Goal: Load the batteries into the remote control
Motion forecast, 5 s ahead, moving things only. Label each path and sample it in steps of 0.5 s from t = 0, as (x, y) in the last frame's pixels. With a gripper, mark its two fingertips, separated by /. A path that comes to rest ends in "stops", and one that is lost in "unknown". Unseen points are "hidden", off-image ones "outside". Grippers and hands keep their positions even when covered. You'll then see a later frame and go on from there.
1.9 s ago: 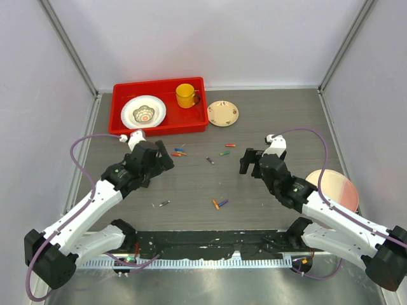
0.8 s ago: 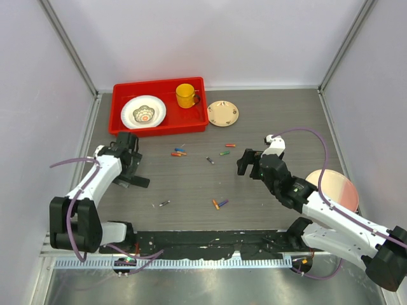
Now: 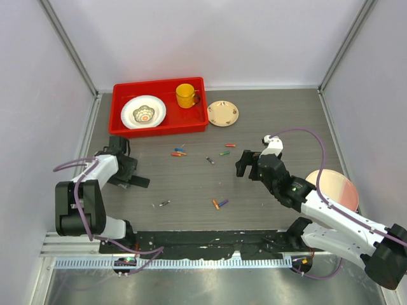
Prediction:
black remote control: (133, 180) (133, 180) (135, 174) (154, 160) (195, 161) (208, 156) (211, 157) (214, 158) (217, 159) (220, 161) (222, 163)
black battery cover: (143, 182) (143, 183) (144, 178) (161, 169) (196, 175) (211, 170) (213, 173) (215, 174) (218, 175) (222, 177) (226, 179)
robot's left gripper: (128, 185)/(133, 170) (127, 184)/(131, 175) (128, 183)/(131, 175) (148, 160)/(154, 154) (194, 159)/(199, 158) (208, 154)/(210, 152) (213, 157)/(213, 155) (215, 157)/(216, 156) (219, 157)/(219, 156) stops
robot's right gripper: (237, 164)/(258, 165) (236, 164)/(258, 165) (237, 164)/(259, 165) (238, 163)/(259, 164) (244, 161)/(265, 163) (234, 172)/(252, 170) (222, 172)/(231, 170) (219, 172)/(223, 172) (216, 172)/(220, 172) (215, 171)/(216, 170) (218, 177)/(220, 175)

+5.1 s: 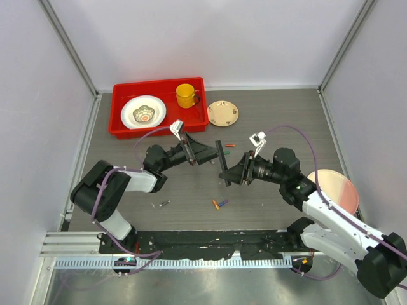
black remote control: (223, 163) (231, 161) (225, 163) (225, 163) (225, 164) (224, 164) (219, 165) (205, 161) (197, 159) stops
black battery cover: (227, 179) hidden hidden hidden hidden hidden hidden (214, 174) (208, 171) stops
robot's left gripper: (217, 154)/(217, 149) (195, 138)/(208, 134) (199, 160)/(216, 155) (212, 159)/(226, 154) (220, 157)/(228, 154) (228, 154)/(230, 153) (223, 157)/(225, 156) (202, 152)/(204, 151) (196, 148)/(198, 148) stops
robot's right gripper: (220, 175)/(224, 173) (231, 173)/(239, 169) (227, 174)/(236, 169) (225, 176)/(234, 171) (224, 176)/(233, 171) (224, 176)/(233, 171) (220, 176)/(234, 168) (217, 174)/(233, 173) (207, 166)/(216, 171) (204, 166)/(212, 170) (203, 165)/(210, 169)

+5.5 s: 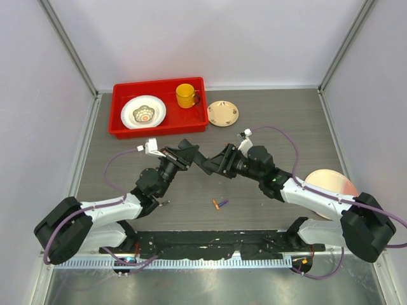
black remote control: (195, 157) (199, 159) (203, 161) (207, 163) (207, 163) (208, 163) (207, 161) (196, 161) (187, 169) (187, 177) (186, 179)
black battery cover: (206, 168) (209, 171) (211, 174) (213, 176) (213, 176) (214, 176) (214, 174) hidden (256, 169) (259, 168) (259, 168)
robot's left gripper: (196, 146)/(197, 145) (197, 148)/(198, 147) (201, 149)/(202, 148) (210, 154)/(211, 152) (211, 154)/(212, 153) (211, 154)/(212, 153) (209, 152)/(209, 150) (196, 152)/(197, 150) (188, 161)/(188, 161) (190, 165)/(190, 165) (190, 168)/(191, 167)
robot's right gripper: (203, 164)/(209, 168) (203, 162)/(216, 165) (213, 171)/(231, 163) (210, 180)/(227, 168) (212, 180)/(223, 171) (214, 179)/(222, 173) (217, 179)/(225, 173) (243, 169)/(252, 166) (254, 168)/(264, 167) (254, 169)/(266, 168) (233, 164)/(248, 161)

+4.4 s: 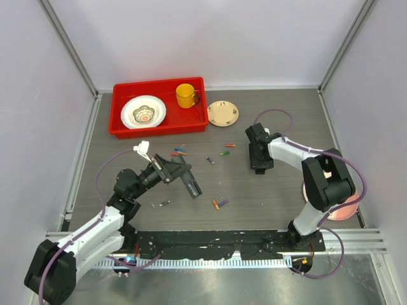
black remote control: (187, 177) (187, 178) (184, 183) (182, 187) (182, 189) (182, 190) (182, 191) (183, 190) (191, 176) (195, 169) (195, 170)
orange battery: (216, 205) (216, 205) (216, 205) (216, 205) hidden hidden hidden hidden (215, 182) (205, 183) (202, 183)
robot's left gripper: (190, 165)/(190, 165) (190, 167)/(191, 167) (187, 172)/(188, 172) (185, 177)/(186, 176) (185, 178)/(186, 178) (185, 179)/(186, 179) (185, 181)/(186, 180) (186, 181)/(186, 180) (193, 167)/(194, 166) (197, 157)/(197, 156) (199, 160)/(199, 159)
robot's right gripper: (256, 169)/(265, 168) (242, 160)/(257, 159) (225, 196)/(236, 190) (212, 200)/(219, 195) (212, 204)/(218, 199) (212, 204)/(217, 200) (212, 203)/(216, 200) (213, 198)/(214, 198) (215, 175)/(216, 174) (206, 175)/(206, 175) (199, 175)/(200, 175)

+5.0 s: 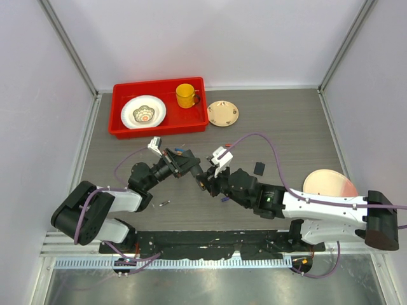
robot's left gripper: (199, 160)/(199, 159) (200, 161)/(200, 160) (201, 158)/(201, 157) (199, 153)/(199, 152) (199, 153)/(199, 152) (199, 152)/(199, 151) (199, 152)/(199, 151) (199, 152)/(199, 151) (200, 154)/(200, 153) stops
robot's right gripper: (199, 175)/(199, 175) (199, 176)/(199, 175) (198, 175)/(199, 174) (196, 175)/(196, 174) (194, 176)/(197, 174) (193, 177)/(198, 174) (190, 175)/(198, 169) (190, 172)/(203, 164) (207, 173)/(218, 169) (201, 173)/(207, 171) (197, 178)/(202, 177)

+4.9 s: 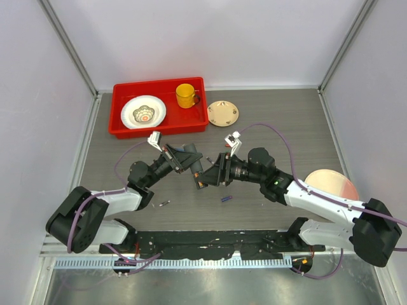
robot's right gripper: (197, 178)/(203, 176) (197, 179)/(201, 178) (197, 179)/(200, 178) (197, 178)/(200, 178) (197, 178)/(199, 177) (196, 176)/(198, 175) (195, 177)/(197, 176) (195, 179)/(197, 178) (197, 184)/(198, 184) (199, 182)/(201, 182) (201, 182)/(202, 182)

